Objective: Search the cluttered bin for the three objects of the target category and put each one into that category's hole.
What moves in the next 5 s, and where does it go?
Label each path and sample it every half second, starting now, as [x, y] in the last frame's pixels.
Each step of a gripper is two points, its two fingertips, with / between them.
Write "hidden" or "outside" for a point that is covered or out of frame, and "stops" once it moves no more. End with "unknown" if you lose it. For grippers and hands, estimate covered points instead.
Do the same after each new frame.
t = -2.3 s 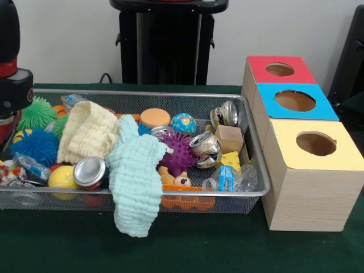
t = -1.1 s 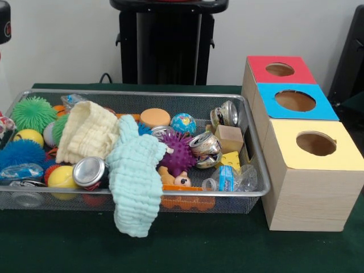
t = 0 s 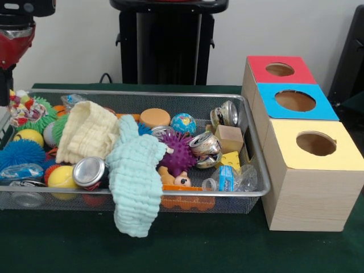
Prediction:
crumpled multicolored paper: [25, 109] [13, 101] [10, 79] [20, 55] [37, 46] [71, 66] [130, 104] [162, 122] [188, 93] [206, 78] [237, 102]
gripper: [2, 100]/[2, 100] outside outside outside [7, 29]/[7, 29] [39, 51]/[39, 51] [101, 90]/[101, 90] [139, 108]/[139, 108] [163, 81]/[163, 81] [179, 63]/[179, 63] [212, 84]/[212, 84]

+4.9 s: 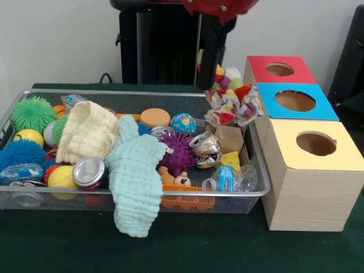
crumpled multicolored paper: [232, 96] [256, 127] [283, 152] [319, 145] [341, 114] [313, 82] [257, 71] [209, 51] [221, 63] [228, 81] [251, 102]
gripper: [205, 79]/[205, 79] [233, 110]/[233, 110] [259, 134]/[259, 134] [292, 128]/[292, 128] [327, 92]/[327, 92] [293, 65]/[293, 65] [235, 51]/[235, 51] [191, 31]/[191, 31] [205, 47]/[205, 47] [210, 63]/[210, 63] [227, 84]/[227, 84]

